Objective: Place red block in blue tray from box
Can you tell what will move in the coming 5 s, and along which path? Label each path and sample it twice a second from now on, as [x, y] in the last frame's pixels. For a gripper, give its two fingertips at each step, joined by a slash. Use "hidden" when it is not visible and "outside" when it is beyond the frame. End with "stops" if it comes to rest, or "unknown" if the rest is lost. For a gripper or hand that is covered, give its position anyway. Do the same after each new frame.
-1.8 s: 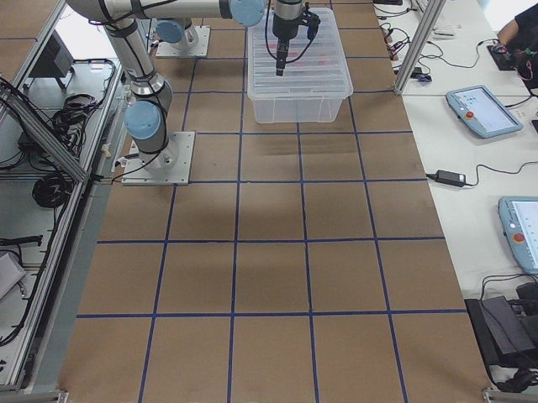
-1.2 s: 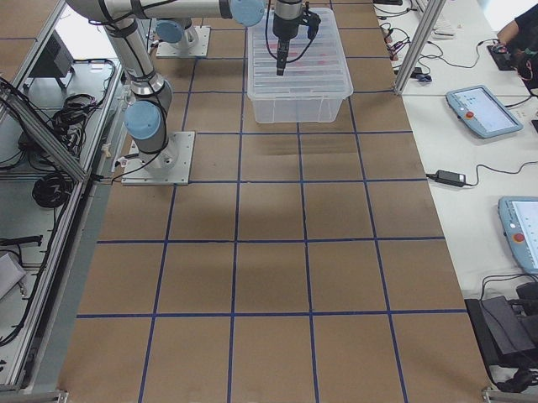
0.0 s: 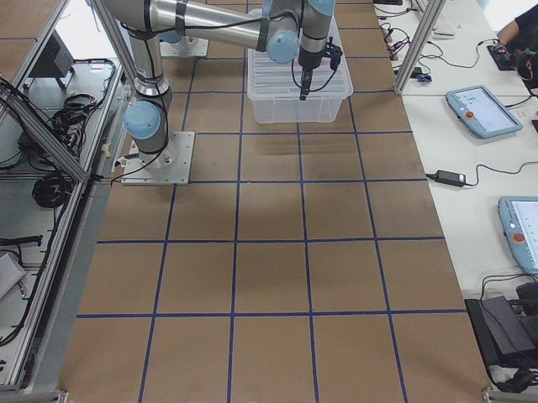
clear plastic box lid: [296, 50] [296, 52] [297, 53] [297, 59] [299, 69] [299, 75] [299, 78] [299, 81] stops
robot's left gripper: outside outside outside outside outside outside outside/[294, 10] [297, 14]/[297, 25] [297, 22]/[299, 32] [295, 29]/[299, 39] [293, 39]/[296, 49]
robot's right gripper: [304, 82]/[302, 99] [305, 91]/[303, 107] [308, 97]/[307, 113] [311, 108]/[310, 124] [314, 118]/[314, 135] [315, 126]/[317, 144] [315, 132]/[318, 150] [314, 134]/[318, 152] [313, 123]/[316, 141] [299, 100]/[301, 119] [295, 96]/[296, 114]

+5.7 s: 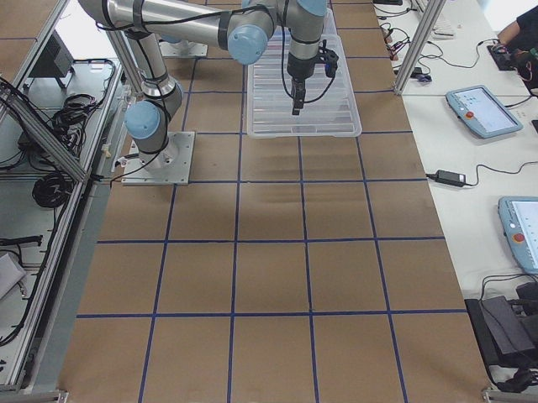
robot's left gripper: [291, 49]/[292, 57] [294, 49]/[294, 53] [297, 37]/[298, 41] [298, 12]/[299, 16] outside outside/[294, 2] [292, 16]/[291, 19] [293, 10]/[293, 15] outside outside outside
robot's right gripper: [295, 96]/[296, 114] [295, 95]/[296, 114] [294, 95]/[296, 114] [293, 96]/[294, 114] [293, 96]/[294, 114] [294, 97]/[295, 115] [295, 98]/[296, 117] [302, 100]/[303, 118] [303, 112]/[303, 131] [310, 127]/[310, 147] [312, 139]/[311, 159]

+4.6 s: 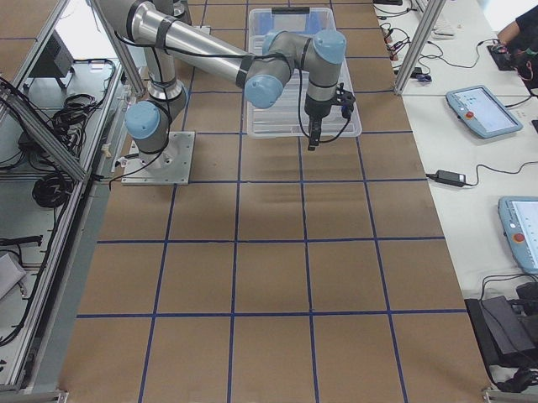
clear plastic box lid: [299, 82] [299, 81] [299, 80] [298, 72] [297, 61] [297, 53] stops
robot's right gripper: [312, 131]/[312, 150] [310, 140]/[310, 159] [304, 139]/[304, 159] [305, 126]/[305, 145] [304, 111]/[305, 129] [302, 104]/[304, 120] [301, 101]/[303, 118] [301, 99]/[303, 116] [297, 90]/[299, 107] [283, 69]/[282, 86] [276, 61]/[276, 77]

